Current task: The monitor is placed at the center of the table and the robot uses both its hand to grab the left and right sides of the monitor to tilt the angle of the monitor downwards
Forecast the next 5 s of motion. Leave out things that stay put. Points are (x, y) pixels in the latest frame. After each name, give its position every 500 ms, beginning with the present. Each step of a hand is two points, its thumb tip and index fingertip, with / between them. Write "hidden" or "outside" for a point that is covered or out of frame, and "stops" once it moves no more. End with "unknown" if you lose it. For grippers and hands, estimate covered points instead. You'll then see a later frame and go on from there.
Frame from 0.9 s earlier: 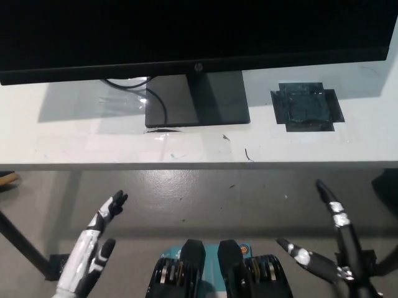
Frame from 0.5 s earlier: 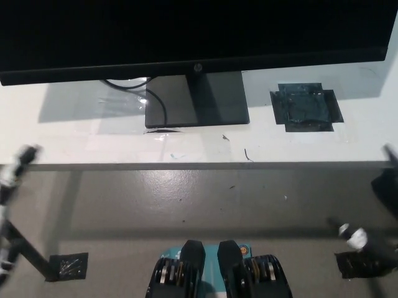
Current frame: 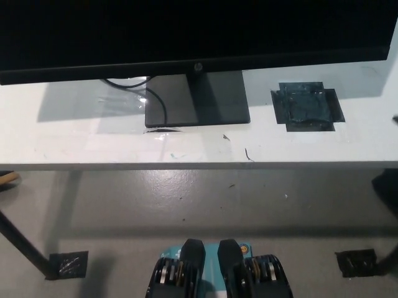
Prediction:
black HP monitor: (195, 41) (195, 41) (195, 41) (195, 41) (195, 41) (195, 41) (193, 40) (190, 39) (190, 39) (188, 35) (188, 30)
left robot hand: outside outside outside outside outside outside outside (7, 27)/(0, 0) (21, 53)/(0, 16) (17, 53)/(0, 12) (14, 44)/(0, 7)
right robot hand: (393, 118)/(397, 56) (389, 56)/(397, 5) (376, 17)/(397, 0) (353, 27)/(397, 0) (349, 39)/(397, 0) (349, 44)/(394, 6) (351, 54)/(394, 13) (349, 59)/(392, 19) (348, 60)/(389, 24) (344, 57)/(387, 14) (343, 48)/(384, 4)

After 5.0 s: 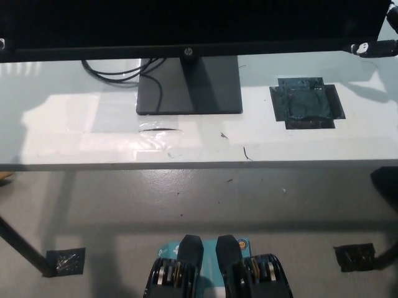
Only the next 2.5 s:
left robot hand: (14, 44)/(0, 7) (9, 45)/(0, 6) outside (16, 32)/(0, 0) (18, 120)/(0, 70) (19, 188)/(0, 142)
right robot hand: (343, 48)/(384, 4) (344, 48)/(384, 2) (349, 49)/(385, 1) (351, 49)/(386, 0) (360, 111)/(396, 57) (365, 179)/(397, 124)

